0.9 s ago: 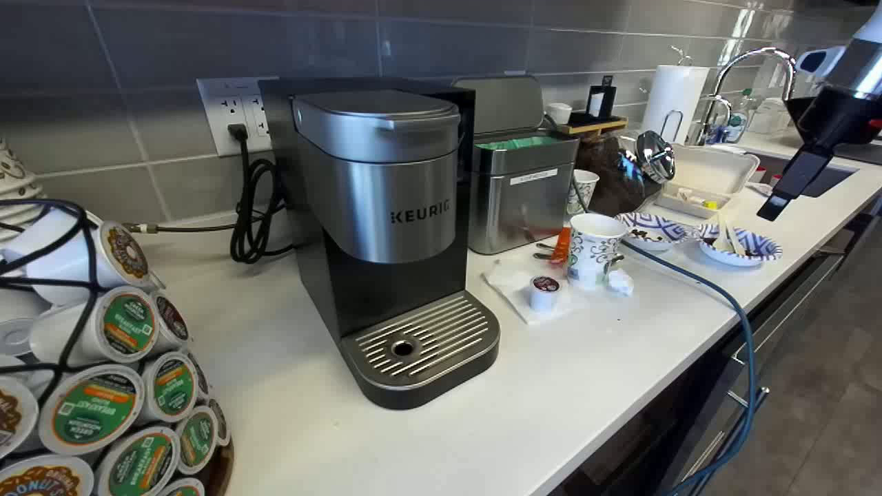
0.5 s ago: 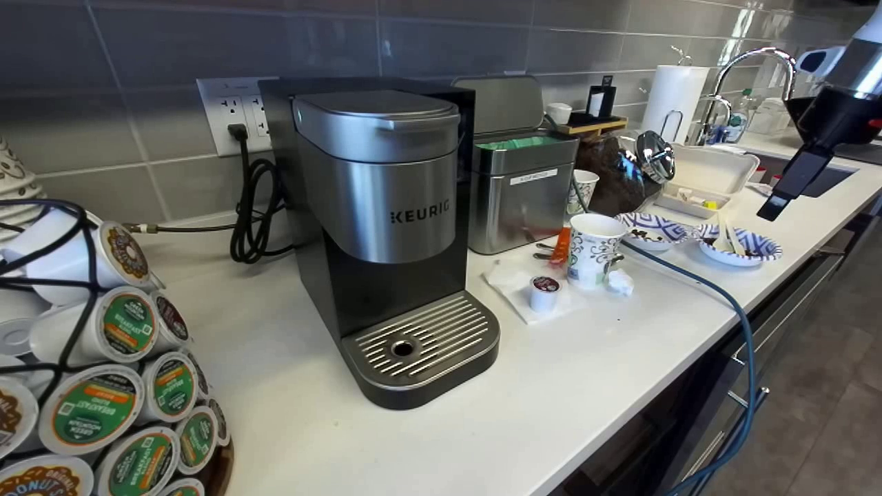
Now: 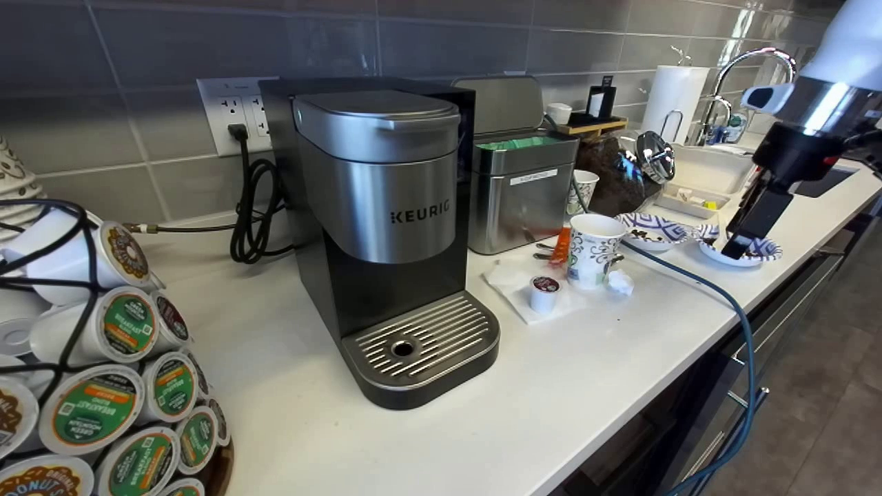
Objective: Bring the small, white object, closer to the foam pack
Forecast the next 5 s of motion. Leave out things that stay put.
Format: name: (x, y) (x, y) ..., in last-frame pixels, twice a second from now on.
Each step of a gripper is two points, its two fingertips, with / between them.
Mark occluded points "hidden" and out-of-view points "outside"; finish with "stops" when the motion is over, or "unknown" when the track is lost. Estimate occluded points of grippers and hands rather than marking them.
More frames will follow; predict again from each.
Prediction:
small white crumpled paper: (620, 282) (620, 282) (620, 282) (623, 280) (652, 244) (720, 192) (780, 148) (791, 156) (803, 164) (807, 175) (796, 191)
gripper: (732, 232)/(730, 255) (662, 256)/(660, 285) (633, 269)/(629, 293) (621, 279)/(620, 287) (645, 249)/(644, 251) (746, 163)/(744, 165) (776, 154)/(774, 155) (816, 154)/(813, 155) (810, 174)/(807, 175) (809, 179)/(806, 180) (803, 199)/(800, 200)

